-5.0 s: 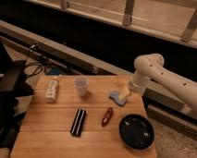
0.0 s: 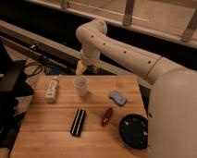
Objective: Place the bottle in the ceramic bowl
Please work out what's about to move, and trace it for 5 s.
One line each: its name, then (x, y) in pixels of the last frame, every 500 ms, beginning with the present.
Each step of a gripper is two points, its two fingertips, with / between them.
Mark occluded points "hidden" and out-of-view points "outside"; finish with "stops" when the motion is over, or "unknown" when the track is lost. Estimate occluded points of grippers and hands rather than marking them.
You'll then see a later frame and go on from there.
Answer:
robot's right gripper: (81, 76)/(99, 68) (73, 77)/(91, 68) (64, 78)/(83, 67) (59, 79)/(77, 68) (56, 80)/(74, 70) (53, 80)/(71, 71) (52, 82)/(70, 72) (52, 83)/(69, 74) (48, 84)/(65, 74) (45, 89)/(62, 82) (43, 91)/(61, 86)

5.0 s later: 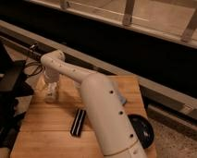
white plastic bottle: (53, 90) (55, 88) (57, 85) (60, 83) (62, 81) (65, 78) (67, 76) (69, 73) (72, 71) (74, 69) (77, 66)
robot's right gripper: (43, 91)/(61, 86) (42, 92)/(60, 87) (42, 96)/(59, 89) (44, 97)/(58, 92) (45, 96)/(56, 92) (47, 93)/(53, 91) (52, 86)/(53, 86) (59, 81)/(61, 80) (69, 79)/(70, 79) (75, 78)/(77, 77) (79, 76)/(80, 75)

